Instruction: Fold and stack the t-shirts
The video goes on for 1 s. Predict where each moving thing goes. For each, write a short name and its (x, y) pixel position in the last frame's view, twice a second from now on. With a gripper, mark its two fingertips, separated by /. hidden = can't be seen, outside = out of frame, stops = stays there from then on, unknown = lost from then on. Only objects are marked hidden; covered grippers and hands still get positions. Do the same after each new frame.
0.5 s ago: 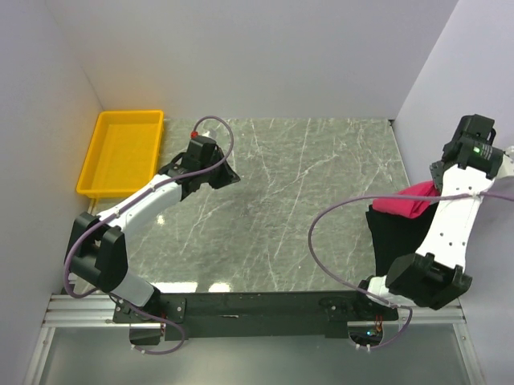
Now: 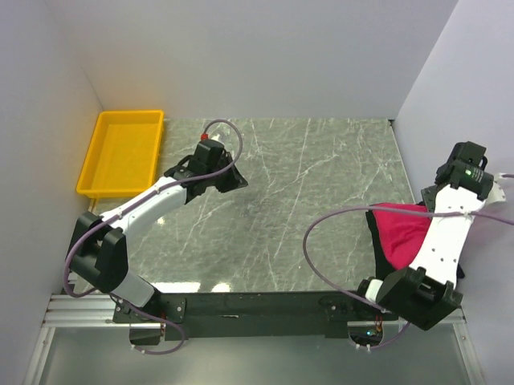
robot's left gripper: (246, 183)/(246, 183) (245, 184)/(245, 184) (235, 188)/(237, 187)
robot's right gripper: (428, 207)/(431, 217) (414, 181)/(423, 205) (299, 173)/(319, 184)

